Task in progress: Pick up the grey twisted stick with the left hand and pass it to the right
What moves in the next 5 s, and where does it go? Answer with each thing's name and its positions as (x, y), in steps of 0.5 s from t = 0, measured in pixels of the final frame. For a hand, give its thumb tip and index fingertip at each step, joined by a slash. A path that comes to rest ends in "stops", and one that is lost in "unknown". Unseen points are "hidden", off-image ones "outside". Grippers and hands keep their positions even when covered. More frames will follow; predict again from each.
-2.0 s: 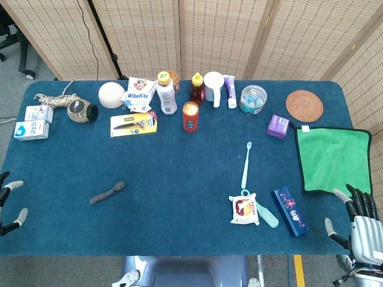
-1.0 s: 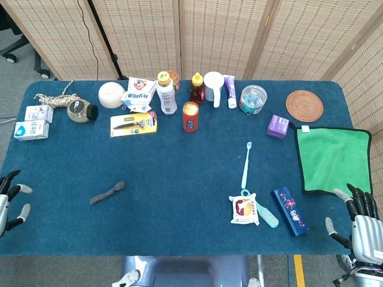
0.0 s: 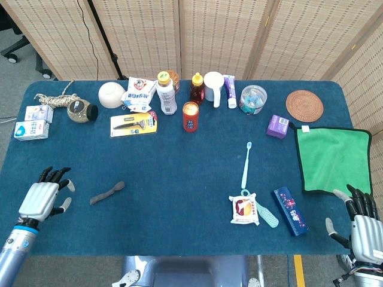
left robot hand: (69, 199)/(73, 191) (81, 202)/(84, 194) (88, 203)/(90, 195) (91, 204)/(93, 196) (93, 204)/(95, 196) (94, 204)/(96, 196) (94, 205)/(96, 197) (95, 205)/(97, 198) (95, 203)/(97, 198) (91, 199)/(95, 194) (87, 187)/(92, 183)
right robot hand: (328, 219)/(334, 191) (330, 219)/(336, 192) (331, 221)/(337, 194) (332, 222)/(338, 195) (333, 223)/(341, 196) (335, 224)/(342, 196) (335, 224)/(342, 197) (335, 224)/(342, 197) (335, 225)/(342, 197) (334, 224)/(340, 197) (329, 221)/(334, 195)

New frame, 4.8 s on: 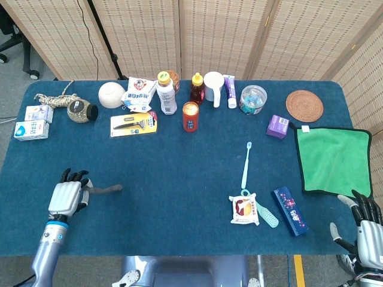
grey twisted stick: (105, 190) (106, 181) (115, 172) (129, 166) (144, 162) (157, 160) (167, 161) (177, 165) (183, 167) stops
left robot hand: (87, 192)/(92, 188) (88, 180)/(94, 175) (97, 168)/(104, 164) (112, 159)/(118, 157) (128, 154)/(134, 152) (141, 152)/(148, 150) (152, 152)/(159, 150) (163, 155)/(169, 154) (170, 157)/(177, 156) (174, 156)/(180, 155) (174, 158)/(180, 157)
right robot hand: (332, 224)/(338, 196) (324, 218)/(328, 192) (305, 208)/(305, 182) (273, 196)/(270, 173) (245, 191)/(240, 172) (226, 191)/(221, 173) (212, 190)/(207, 174) (201, 188)/(197, 172) (196, 185)/(191, 170) (194, 184)/(191, 169) (193, 184)/(191, 172)

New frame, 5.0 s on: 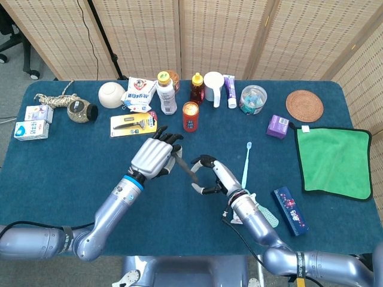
left robot hand: (174, 158)/(180, 157) (175, 159)/(182, 158) (175, 159)/(182, 158) (173, 159)/(180, 158) (171, 160)/(178, 159) (171, 162)/(178, 161) (170, 163)/(177, 162) (169, 162)/(176, 161) (169, 162)/(176, 161) (167, 160)/(174, 159) (159, 154)/(165, 153)
right robot hand: (193, 184)/(191, 172) (192, 184)/(192, 172) (193, 184)/(193, 173) (194, 184)/(192, 173) (194, 185)/(192, 174) (194, 186)/(192, 176) (194, 185)/(193, 176) (195, 184)/(194, 176) (196, 184)/(195, 176) (200, 182)/(197, 175) (204, 181)/(201, 175)

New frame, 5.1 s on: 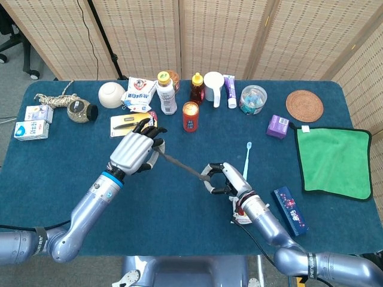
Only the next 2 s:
grey twisted stick: (183, 166) (196, 172) (208, 179) (211, 178) (213, 178)
left robot hand: (157, 152)/(163, 152) (147, 145)/(153, 145) (137, 140)/(143, 142) (134, 142)/(139, 144) (132, 143)/(137, 145)
right robot hand: (205, 181)/(202, 175) (215, 176)/(208, 176) (219, 175)/(212, 176) (221, 175)/(214, 177) (222, 175)/(215, 178)

